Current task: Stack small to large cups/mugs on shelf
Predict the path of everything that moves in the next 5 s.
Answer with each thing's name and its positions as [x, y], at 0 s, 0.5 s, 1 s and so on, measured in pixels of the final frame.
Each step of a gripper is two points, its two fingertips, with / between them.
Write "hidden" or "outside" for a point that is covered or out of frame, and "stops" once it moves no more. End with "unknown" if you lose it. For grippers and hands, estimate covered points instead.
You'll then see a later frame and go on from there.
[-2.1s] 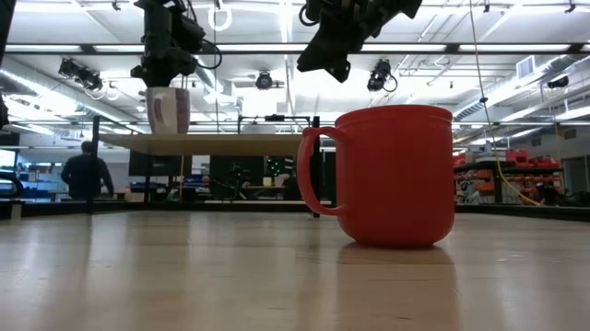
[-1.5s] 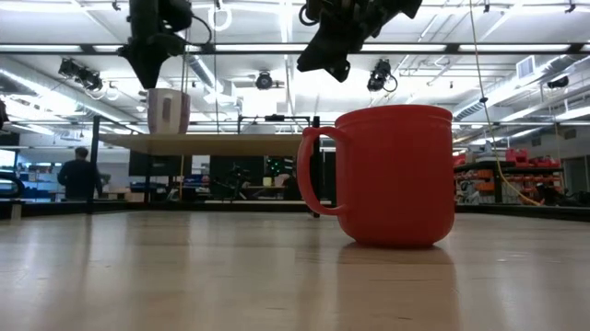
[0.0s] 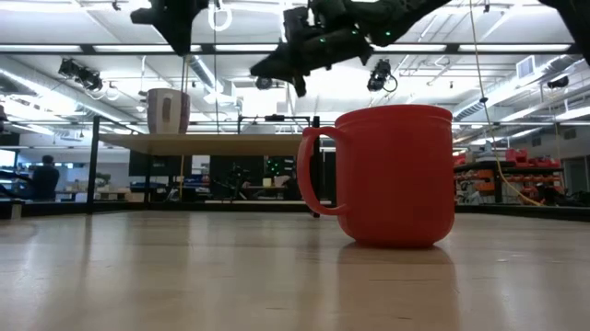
robot's left gripper: [182, 57]/[187, 56] [184, 76]/[187, 76] [186, 93]/[189, 93] [186, 93]/[187, 93] [168, 97]/[169, 97] [176, 94]/[178, 95] [199, 65]/[200, 64] [199, 35]/[199, 34] [219, 18]/[221, 16] [185, 53]/[186, 52] [108, 112]/[113, 109]
robot's right gripper: [251, 73]/[251, 73] [246, 76]/[246, 76] [246, 79]/[246, 79] [249, 83]/[249, 84] [266, 57]/[266, 57] [269, 61]/[269, 61] [330, 10]/[330, 11] outside outside outside outside

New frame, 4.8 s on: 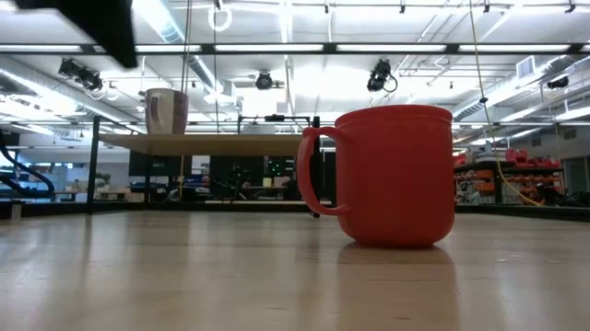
light blue cup: hidden hidden hidden hidden hidden hidden [583, 186] [583, 187] [588, 186] hidden [588, 143]
robot's left gripper: [132, 71]/[135, 71] [94, 141]/[102, 138] [102, 144]/[109, 140] [105, 142]/[112, 138] [109, 140]/[116, 136] [153, 116]/[160, 108] [155, 117]/[163, 108] stops

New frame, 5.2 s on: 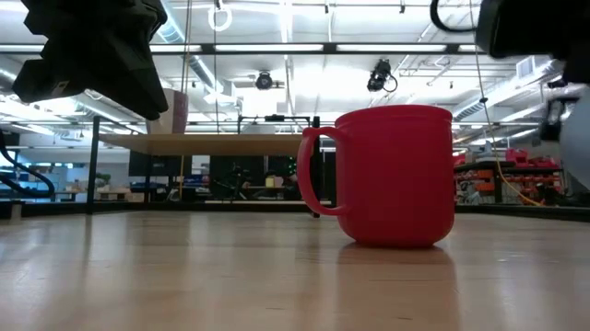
light blue cup: [588, 143] [540, 157] [534, 169] [518, 172] stops
robot's left gripper: [156, 117]/[163, 110] [169, 122]/[174, 117] [172, 126]/[178, 122] [182, 130]/[188, 126] [187, 133]/[193, 128] stops
robot's right gripper: outside [568, 103]/[568, 103] [565, 124]/[565, 124] [537, 129]/[537, 129] [554, 131]/[553, 132] [547, 147]/[547, 147] [545, 148]/[545, 148] [549, 142]/[534, 147] [538, 108]/[524, 117] [499, 92]/[491, 99] [504, 122]/[496, 128]

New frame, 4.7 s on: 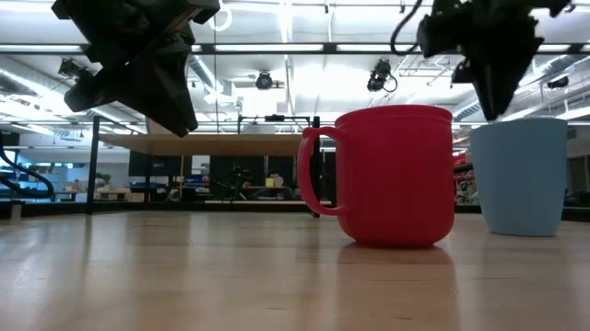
light blue cup: [519, 176] [519, 176] [519, 176] [519, 176] [506, 163] [464, 96] [393, 77] [344, 91] [292, 119] [256, 142] [255, 153]
robot's left gripper: [186, 134]/[194, 129] [184, 135]/[193, 129] [182, 136]/[191, 130] [182, 136]/[191, 130] [183, 136]/[190, 131] [181, 137]/[185, 134] [183, 136]/[185, 135] [147, 147]/[148, 147] [84, 123]/[88, 121] stops
robot's right gripper: [504, 115]/[497, 120] [494, 125]/[487, 130] [500, 135]/[492, 140] [504, 147]/[497, 151] [498, 155]/[497, 156] [459, 87]/[459, 87] [391, 74]/[391, 74] [341, 84]/[341, 85] [282, 104]/[282, 104] [258, 137]/[258, 137] [266, 143]/[266, 143]

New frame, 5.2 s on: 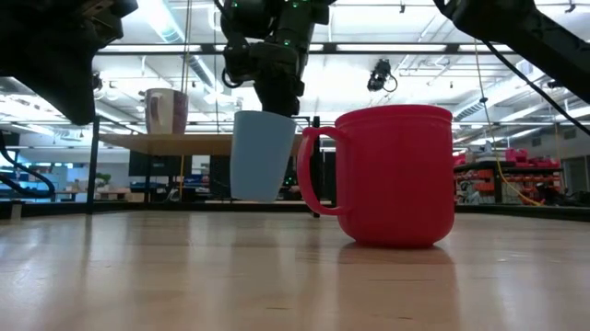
light blue cup: [262, 155] [271, 172] [273, 179] [272, 179] [273, 179] [273, 179] [273, 179] [273, 179] [273, 179] [279, 170] [276, 106]
robot's left gripper: [85, 124]/[90, 122] [85, 124]/[90, 122] [89, 124]/[94, 121] [122, 127]/[133, 122] [196, 95]/[205, 88] [232, 94]/[239, 86] [240, 119]/[247, 115] [246, 146]/[255, 142] [251, 160]/[260, 156] [254, 161]/[258, 160] [259, 98]/[260, 97]
robot's right gripper: [267, 143]/[267, 143] [280, 162]/[280, 162] [277, 161]/[278, 163] [284, 151]/[285, 154] [305, 77]/[305, 83] [375, 32]/[373, 41] [445, 76]/[444, 85] [461, 91]/[460, 100] [450, 85]/[449, 95] [450, 86]/[449, 95] [443, 86]/[442, 94]

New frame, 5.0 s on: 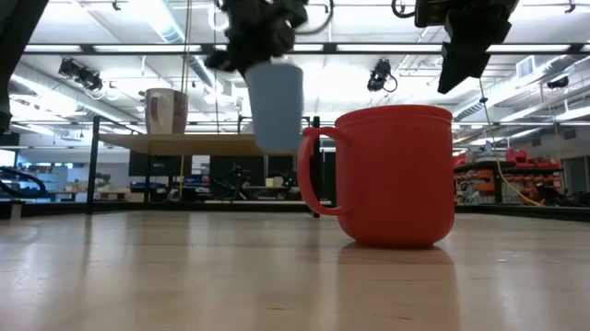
light blue cup: [276, 106] [262, 74] [242, 96] [230, 103] [228, 105] [225, 111] stops
robot's left gripper: [259, 98]/[260, 97] [246, 66]/[247, 66] [229, 85]/[230, 85] [217, 92]/[217, 92] [216, 93]/[216, 93] [213, 101]/[213, 101] [213, 102]/[213, 101] [212, 102]/[214, 101] [212, 102]/[215, 101] [210, 102]/[216, 101] [205, 93]/[213, 91]
robot's right gripper: [443, 86]/[442, 94] [434, 80]/[433, 88] [430, 78]/[430, 86] [421, 71]/[421, 79] [415, 77]/[415, 84] stops

